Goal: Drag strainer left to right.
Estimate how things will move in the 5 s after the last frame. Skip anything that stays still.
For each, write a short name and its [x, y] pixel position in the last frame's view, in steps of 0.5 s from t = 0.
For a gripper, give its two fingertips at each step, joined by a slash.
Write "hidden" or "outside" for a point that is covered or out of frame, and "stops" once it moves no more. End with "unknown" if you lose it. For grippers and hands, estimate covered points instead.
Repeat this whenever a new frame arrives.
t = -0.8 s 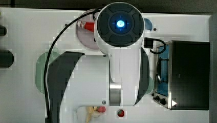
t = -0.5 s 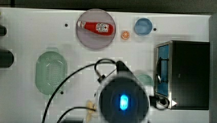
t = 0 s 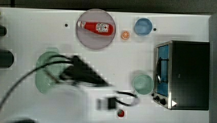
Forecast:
green oval strainer: [51, 73] [51, 73] [51, 73] [51, 73] [53, 73] [61, 74] [70, 74] [84, 74] [99, 73] [113, 74] [118, 74]
gripper: [96, 91]/[76, 73] [49, 89]/[36, 75] [44, 92]/[40, 77] [50, 82]/[49, 67] [63, 83]/[63, 70] [70, 81]/[70, 68] [80, 83]/[81, 69] [94, 80]/[95, 67] [108, 80]/[109, 67] [122, 82]/[124, 68] [126, 81]/[127, 67]

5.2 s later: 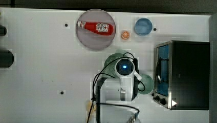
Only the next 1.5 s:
gripper: [125, 82]/[124, 68] [123, 77]/[116, 62] [126, 87]/[114, 68] [129, 101]/[115, 81]

